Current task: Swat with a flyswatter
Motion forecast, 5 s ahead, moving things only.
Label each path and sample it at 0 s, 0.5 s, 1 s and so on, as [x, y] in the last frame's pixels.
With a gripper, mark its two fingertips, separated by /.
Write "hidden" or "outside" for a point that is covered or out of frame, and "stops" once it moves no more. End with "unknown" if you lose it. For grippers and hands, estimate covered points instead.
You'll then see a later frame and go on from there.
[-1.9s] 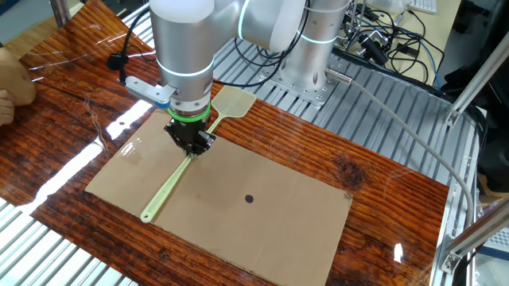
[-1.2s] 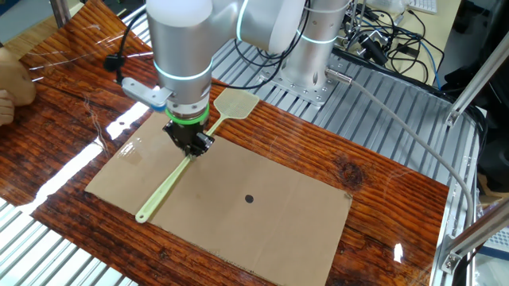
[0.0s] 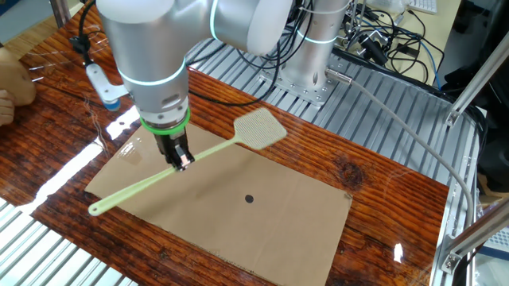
light green flyswatter: [193, 158] [192, 170] [190, 175] [188, 180] [187, 185] [185, 184] [186, 187] [187, 186] [186, 185] [184, 184] [172, 184]
gripper: [180, 166]/[178, 163] [176, 176]/[174, 173] [171, 181]/[170, 178] [167, 186]/[166, 182] [166, 186]/[166, 182] [164, 185]/[164, 182] [163, 186]/[164, 182] [164, 185]/[164, 181] [163, 186]/[163, 183] [163, 185]/[164, 181] [151, 188]/[151, 185]

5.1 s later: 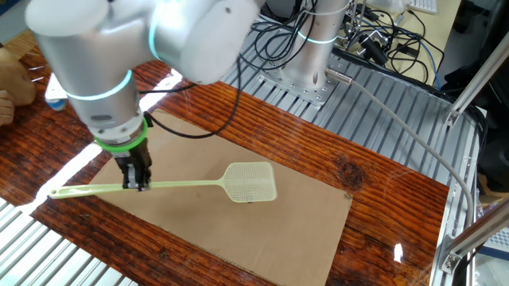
light green flyswatter: [169, 184] [166, 189] [162, 193] [163, 193] [164, 192] [163, 191] [161, 192] stops
gripper: [147, 186]/[147, 182] [143, 189]/[143, 185] [141, 190]/[141, 187] [142, 188]/[143, 185] [141, 190]/[141, 187] stops

